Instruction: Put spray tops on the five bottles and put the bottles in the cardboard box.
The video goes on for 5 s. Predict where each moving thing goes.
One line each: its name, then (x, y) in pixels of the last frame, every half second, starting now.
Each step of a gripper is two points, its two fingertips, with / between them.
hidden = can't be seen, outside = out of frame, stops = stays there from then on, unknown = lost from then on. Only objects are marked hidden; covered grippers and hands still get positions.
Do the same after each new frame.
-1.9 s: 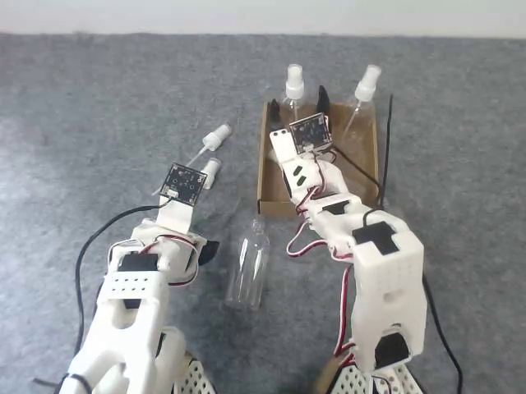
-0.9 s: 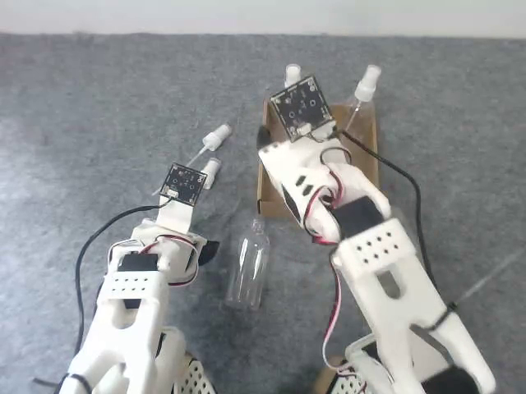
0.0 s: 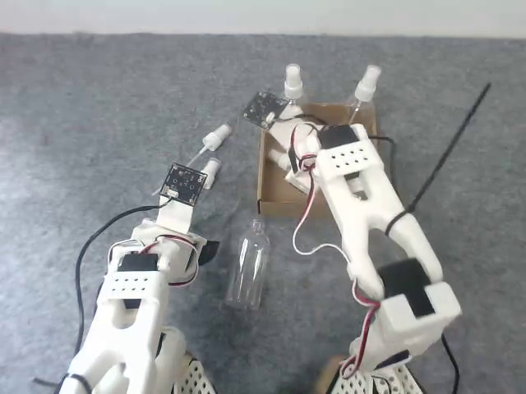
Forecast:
clear bottle with white spray top: (316, 175) (315, 173) (315, 171) (315, 172) (315, 172) (316, 173) (315, 168) (313, 159) (306, 144) (298, 125) (295, 116)
right gripper: (301, 180)/(330, 148) (300, 182)/(328, 151) (299, 181)/(323, 151) (300, 179)/(320, 153) (300, 178)/(318, 156) (301, 176)/(315, 158) (298, 169)/(312, 152) (296, 158)/(310, 141) (290, 141)/(306, 125) (284, 118)/(304, 105) (283, 98)/(308, 92)

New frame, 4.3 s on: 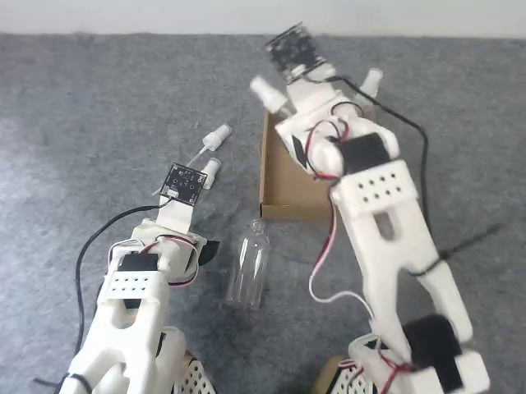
clear bottle with white spray top: (299, 130) (295, 117) (298, 121) (293, 127) (292, 131) (290, 138) stops
right gripper: (284, 127)/(302, 112) (282, 100)/(307, 93) (287, 103)/(310, 96) (281, 111)/(301, 103) (281, 114)/(301, 108) (280, 125)/(300, 119) (280, 129)/(299, 122) (281, 128)/(301, 121) (283, 127)/(307, 118) (284, 126)/(315, 115) (283, 126)/(322, 112)

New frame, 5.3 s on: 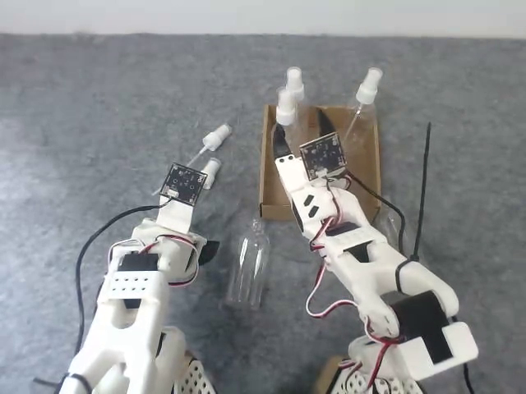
clear plastic bottle: (398, 242) (398, 242) (398, 242) (398, 242) hidden hidden hidden hidden (399, 242) (411, 245) (431, 249)
left gripper: (171, 235)/(219, 242) (171, 235)/(219, 242) (171, 235)/(219, 242) (171, 235)/(219, 242) (171, 235)/(219, 242) (171, 235)/(219, 242) (171, 235)/(219, 242) (171, 235)/(219, 242) (171, 235)/(219, 242) (170, 239)/(217, 248) (160, 210)/(208, 222)
right gripper: (278, 123)/(319, 108) (279, 127)/(318, 112) (279, 127)/(319, 112) (279, 131)/(318, 115) (292, 147)/(332, 133) (305, 163)/(347, 150) (326, 184)/(367, 173) (359, 212)/(397, 202) (386, 236)/(422, 228) (402, 254)/(436, 243) (423, 271)/(456, 254)

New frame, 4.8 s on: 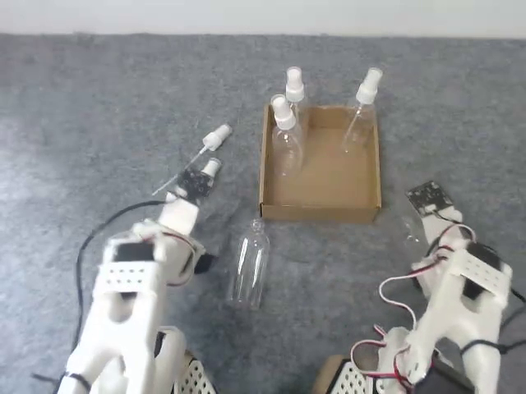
white spray top with tube: (204, 149) (204, 149) hidden hidden hidden (136, 182) (163, 224) (166, 234) (160, 233) (158, 232) hidden
clear plastic bottle: (423, 248) (442, 251) (444, 252) (446, 253) (447, 253) (447, 253) (447, 253) (447, 253) (447, 253) (448, 253) (452, 254)
left gripper: (168, 245)/(215, 257) (146, 158)/(196, 171) (170, 145)/(210, 155) (194, 132)/(223, 139) (187, 137)/(207, 143) (159, 154)/(171, 159) (169, 199)/(180, 202) (168, 210)/(179, 213) (161, 210)/(172, 213) stops
right gripper: (416, 271)/(450, 252) (434, 272)/(467, 256) (435, 271)/(468, 256) (436, 271)/(470, 257) stops

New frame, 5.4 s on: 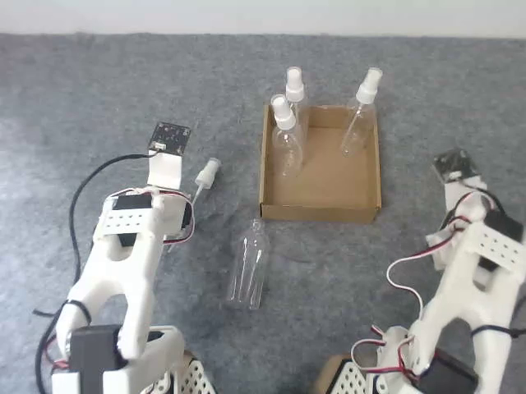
white spray top with tube: hidden hidden hidden hidden (129, 144) (122, 149) (149, 149) (158, 154) (170, 161) (211, 177) (230, 183)
clear plastic bottle: hidden hidden hidden hidden (275, 215) (253, 236) (249, 243) (249, 243) (249, 243) (252, 229) (256, 227)
left gripper: (164, 211)/(175, 213) (164, 211)/(175, 213) (164, 211)/(175, 213) (141, 174)/(158, 172) (104, 112)/(129, 103) (86, 126)/(114, 111) (116, 121)/(144, 108) (129, 128)/(154, 117) (146, 138)/(169, 127) (188, 156)/(215, 150) (212, 159)/(237, 157)
right gripper: (436, 250)/(475, 240) (445, 254)/(482, 240) (443, 259)/(478, 242) (368, 241)/(401, 221) (250, 209)/(279, 185) (220, 242)/(247, 204) (216, 253)/(235, 209) (216, 253)/(235, 209) (216, 253)/(234, 209) (223, 236)/(247, 196) (228, 231)/(257, 194)

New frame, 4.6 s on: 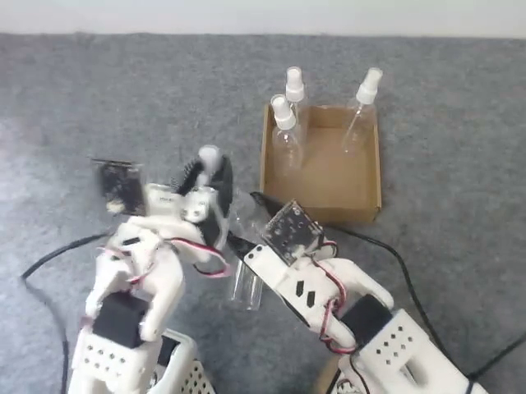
white spray top with tube: (221, 181) (233, 184) (244, 186) (249, 184) (260, 160) (271, 140) (282, 119) (256, 102) (246, 121) (276, 117) (327, 114)
clear plastic bottle: (252, 226) (256, 227) (261, 226) (266, 225) (277, 203) (283, 185) (289, 166) (261, 151) (248, 168) (267, 160) (313, 150)
left gripper: (198, 160)/(226, 155) (215, 159)/(239, 158) (228, 161)/(251, 161) (232, 165)/(256, 167) (232, 163)/(261, 169) (215, 165)/(253, 171) (197, 168)/(244, 174) (216, 175)/(264, 196) (224, 177)/(272, 208) (223, 177)/(273, 202) (223, 177)/(274, 198)
right gripper: (224, 232)/(251, 193) (229, 231)/(258, 194) (234, 231)/(261, 190) (238, 231)/(266, 190) (247, 210)/(278, 170) (253, 183)/(288, 147) (259, 156)/(299, 125) (237, 143)/(278, 118) (227, 164)/(269, 144) (251, 154)/(292, 140) (298, 141)/(339, 134)

